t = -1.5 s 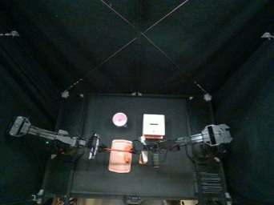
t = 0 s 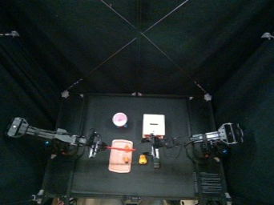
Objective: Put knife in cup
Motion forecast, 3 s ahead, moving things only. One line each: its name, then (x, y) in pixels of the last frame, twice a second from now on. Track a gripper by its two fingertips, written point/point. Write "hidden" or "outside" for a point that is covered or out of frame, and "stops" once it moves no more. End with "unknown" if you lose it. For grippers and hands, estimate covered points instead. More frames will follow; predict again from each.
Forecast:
red plastic knife: (119, 149) (117, 137) (115, 125) (113, 121) (113, 121) (115, 123) (117, 124)
robot's left gripper: (110, 148)/(110, 149) (108, 134)/(108, 136) (105, 121)/(106, 123) (105, 123)/(106, 124) (106, 122)/(107, 124) (105, 120)/(109, 126) (105, 119)/(109, 124)
robot's right gripper: (141, 153)/(140, 143) (147, 154)/(146, 143) stops

